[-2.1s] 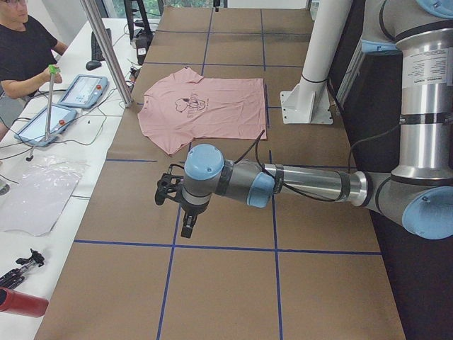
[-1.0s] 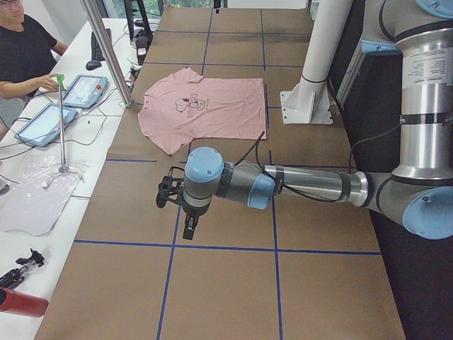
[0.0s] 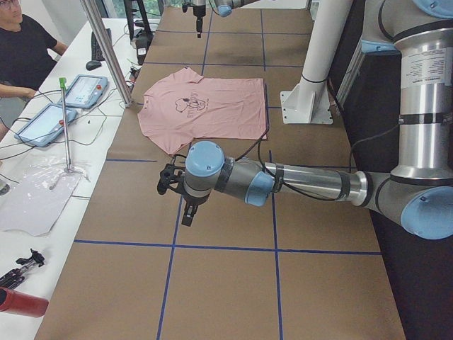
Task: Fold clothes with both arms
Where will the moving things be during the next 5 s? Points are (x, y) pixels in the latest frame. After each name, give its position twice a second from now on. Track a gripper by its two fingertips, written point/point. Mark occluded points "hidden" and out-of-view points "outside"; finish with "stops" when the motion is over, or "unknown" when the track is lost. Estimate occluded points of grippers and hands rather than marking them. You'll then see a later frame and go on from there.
robot's left gripper: (188, 220)/(196, 196) (188, 220)/(196, 196) (188, 219)/(196, 195) (188, 219)/(197, 195) (188, 219)/(197, 195) (189, 218)/(198, 193) (190, 216)/(198, 192) (190, 215)/(199, 191) (190, 214)/(199, 190) (187, 197)/(194, 174) (179, 163)/(183, 145)
robot's right gripper: (200, 39)/(201, 34) (183, 59)/(187, 54) (182, 67)/(187, 61) (183, 68)/(186, 64) (184, 70)/(187, 66) (185, 70)/(187, 68) (183, 70)/(183, 69) (181, 78)/(182, 78) (179, 83)/(179, 83) (177, 83)/(180, 78) (188, 69)/(192, 63)

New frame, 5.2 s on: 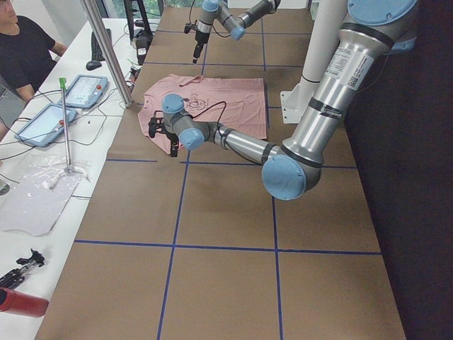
robot's left gripper: (176, 156)/(178, 140) (170, 158)/(172, 144) (169, 158)/(171, 148) (169, 158)/(171, 150) (169, 154)/(169, 152) (172, 135)/(172, 135) (172, 124)/(172, 124) (168, 121)/(168, 121) (172, 118)/(172, 110) (188, 114)/(188, 99) (195, 113)/(195, 98)
robot's right gripper: (194, 64)/(197, 58) (198, 61)/(201, 56) (198, 61)/(201, 56) (198, 61)/(201, 56) (198, 61)/(201, 56) (198, 61)/(201, 56) (198, 61)/(201, 56) (198, 61)/(201, 56) (199, 62)/(202, 57) (220, 72)/(226, 68) (249, 80)/(255, 76)

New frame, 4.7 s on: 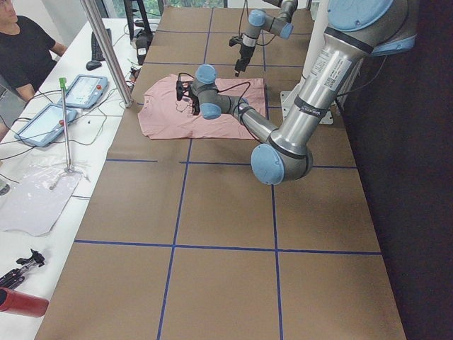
robot's left gripper: (193, 113)/(192, 99) (196, 113)/(195, 98) (196, 113)/(195, 98) (196, 113)/(195, 98) (196, 113)/(195, 98) (196, 114)/(195, 99) (196, 114)/(195, 99) (217, 123)/(213, 108) (257, 133)/(250, 121) (270, 141)/(263, 131) (268, 140)/(263, 134)
robot's right gripper: (235, 77)/(241, 72) (252, 81)/(258, 76) (258, 82)/(264, 77) (259, 82)/(265, 78) (259, 82)/(265, 78) (259, 82)/(264, 79) (260, 80)/(260, 80) (259, 77)/(259, 77) stops

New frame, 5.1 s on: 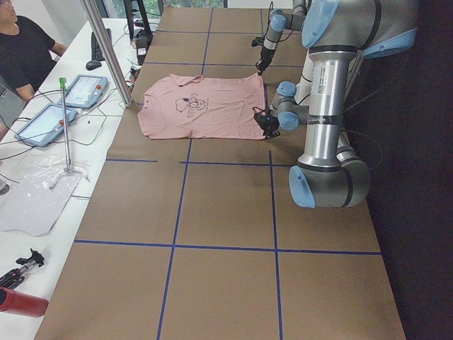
pink printed T-shirt: (202, 108) (208, 107) (213, 106) (215, 105) (206, 106) (197, 107) (190, 108) stops
robot's left gripper: (267, 139)/(264, 135) (265, 135)/(265, 135) (273, 128)/(272, 127) (279, 111)/(279, 111) (232, 105)/(232, 105) (200, 110)/(200, 110) (180, 111)/(180, 111) (167, 124)/(167, 124) (163, 131)/(163, 128) (170, 125)/(169, 120) (172, 126)/(171, 121)
robot's right gripper: (259, 76)/(259, 76) (259, 75)/(259, 75) (265, 73)/(265, 73) (265, 61)/(265, 61) (231, 56)/(231, 56) (206, 50)/(206, 50) (186, 53)/(186, 53) (174, 67)/(175, 67) (170, 73)/(173, 71) (183, 73)/(191, 68) (207, 75)/(214, 71)

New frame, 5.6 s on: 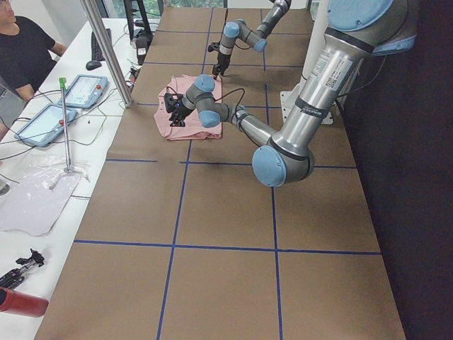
pink printed T-shirt: (189, 108) (192, 107) (195, 106) (208, 102) (229, 96) (250, 90) (249, 91) (249, 91) (249, 91) (248, 91) (240, 95)
robot's left gripper: (172, 126)/(171, 121) (172, 127)/(171, 122) (172, 129)/(171, 123) (177, 127)/(175, 120) (194, 112)/(192, 103) (224, 115)/(218, 100) (244, 122)/(239, 113) (245, 123)/(241, 115) (242, 123)/(239, 116) (241, 122)/(240, 121) (235, 121)/(235, 121)
robot's right gripper: (215, 80)/(221, 76) (218, 81)/(221, 79) (221, 78)/(221, 78) (251, 67)/(251, 67) (288, 67)/(289, 66) (268, 64)/(274, 60) (242, 58)/(250, 55) (240, 57)/(248, 54) stops

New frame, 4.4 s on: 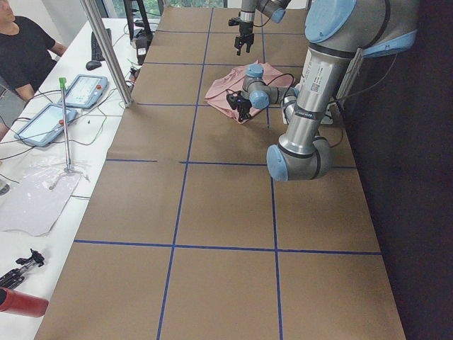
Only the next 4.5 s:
pink printed T-shirt: (249, 91) (241, 94) (233, 98) (225, 101) (218, 105) (210, 110) stops
robot's left gripper: (241, 122)/(240, 120) (238, 122)/(238, 122) (210, 118)/(210, 117) (170, 121)/(170, 121) (160, 118)/(160, 114) (181, 113)/(180, 105) (185, 112)/(184, 104) stops
robot's right gripper: (239, 56)/(247, 54) (238, 56)/(247, 53) (237, 55)/(246, 53) (235, 54)/(244, 52) (233, 59)/(241, 57) (230, 76)/(239, 74) (235, 89)/(244, 85) (239, 94)/(247, 89) (240, 94)/(246, 90) (242, 94)/(245, 92)

